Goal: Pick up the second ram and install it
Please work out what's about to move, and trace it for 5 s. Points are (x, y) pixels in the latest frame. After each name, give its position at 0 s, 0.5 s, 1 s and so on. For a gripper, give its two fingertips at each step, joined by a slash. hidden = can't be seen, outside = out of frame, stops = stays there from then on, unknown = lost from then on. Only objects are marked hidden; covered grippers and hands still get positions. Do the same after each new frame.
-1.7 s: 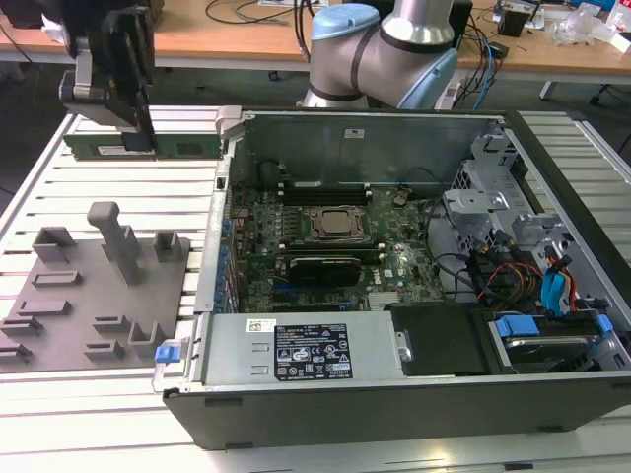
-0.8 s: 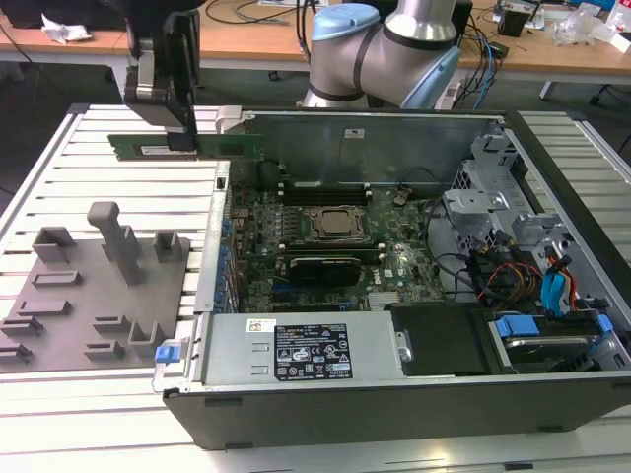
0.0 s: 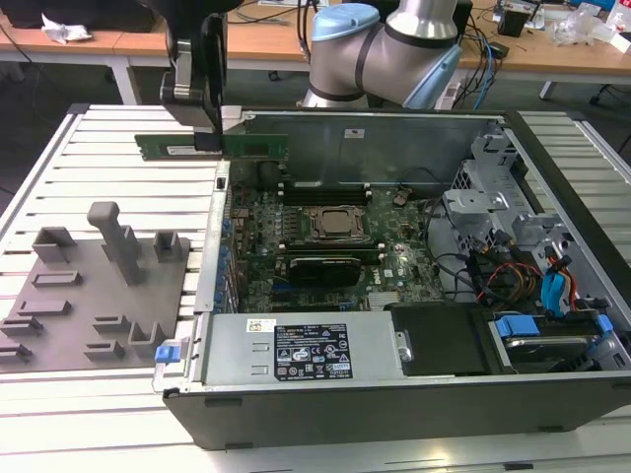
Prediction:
green RAM stick: (212, 147) (221, 143) (233, 141) (253, 141) (263, 142) (274, 143) (286, 144) (298, 145) (310, 146) (321, 146) (331, 147)
gripper: (192, 176)/(191, 179) (202, 172)/(202, 174) (212, 169)/(211, 172) (231, 166)/(231, 169) (244, 166)/(244, 169) (254, 166)/(254, 169) (268, 166)/(268, 169) (283, 165)/(283, 168) (295, 166)/(295, 168) (304, 165)/(304, 168) (311, 165)/(311, 167)

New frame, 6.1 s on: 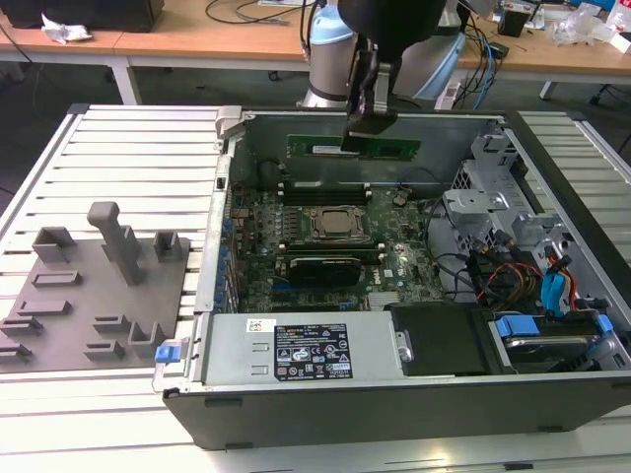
green RAM stick: (353, 148) (364, 149) (375, 150) (386, 151) (393, 154) (395, 158) (396, 163) (398, 168) (397, 173) (395, 178) (393, 183)
gripper: (338, 164)/(339, 167) (352, 164)/(352, 166) (360, 164)/(360, 166) (369, 164)/(370, 167) (382, 164)/(383, 167) (388, 168)/(389, 170) (387, 172)/(388, 175) (386, 178)/(387, 181) (385, 184)/(386, 187) (384, 191)/(384, 193) (383, 196)/(383, 198)

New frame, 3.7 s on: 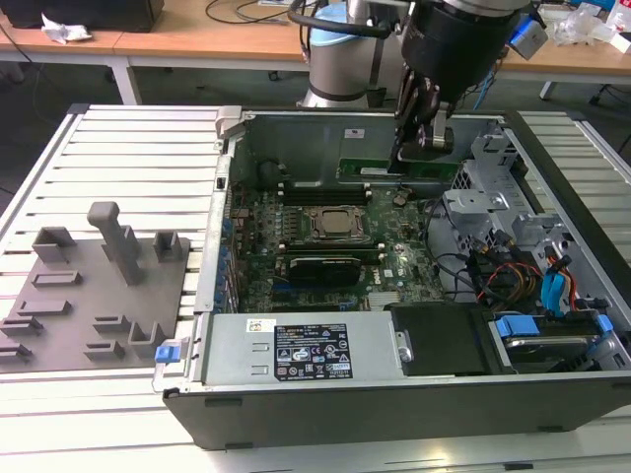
green RAM stick: (398, 169) (396, 175) (395, 180) (393, 185) (391, 190) (390, 195) (389, 200) (388, 206) (387, 211) (385, 216) (384, 219)
gripper: (386, 181)/(386, 184) (385, 187)/(385, 189) (383, 193)/(384, 195) (383, 197)/(383, 200) (382, 202)/(382, 205) (381, 207)/(381, 209) (380, 213)/(380, 215) (379, 218)/(379, 220) (378, 224)/(378, 226) (377, 228)/(378, 230) (377, 232)/(377, 234)

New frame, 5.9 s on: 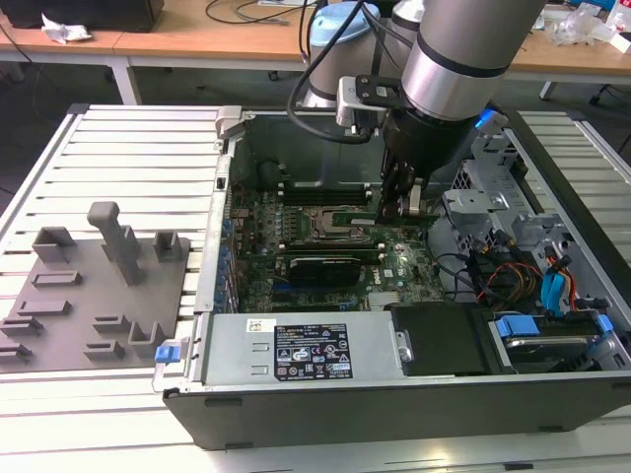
green RAM stick: (384, 220) (379, 220) (374, 220) (369, 221) (357, 220) (345, 221) (336, 224) (335, 232) (334, 236) stops
gripper: (376, 232)/(377, 234) (375, 232)/(375, 234) (367, 233)/(367, 235) (360, 234)/(360, 237) (347, 233)/(347, 236) (335, 234)/(335, 237) (326, 237)/(326, 239) (325, 244)/(325, 246) (324, 249)/(324, 251) stops

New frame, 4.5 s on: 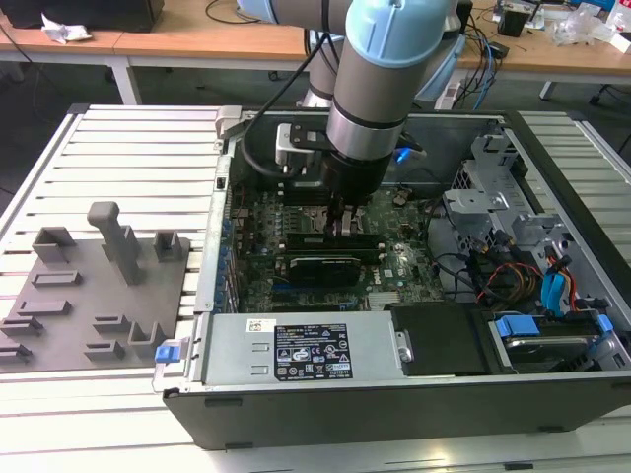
gripper: (325, 252)/(325, 254) (325, 252)/(325, 254) (325, 253)/(325, 255) (325, 253)/(325, 255) (326, 253)/(326, 255) (326, 253)/(326, 255) (326, 254)/(326, 256) (326, 254)/(326, 256) (326, 255)/(326, 257) (326, 246)/(327, 252) (326, 232)/(326, 233)

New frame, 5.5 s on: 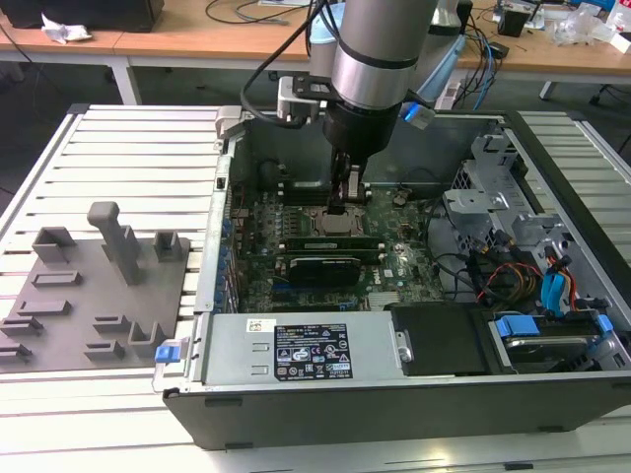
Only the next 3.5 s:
gripper: (326, 225)/(327, 225) (326, 225)/(326, 225) (336, 227)/(336, 227) (340, 229)/(340, 229) (341, 231)/(341, 231) (344, 234)/(344, 234) (350, 238)/(350, 239) (361, 244)/(361, 244)

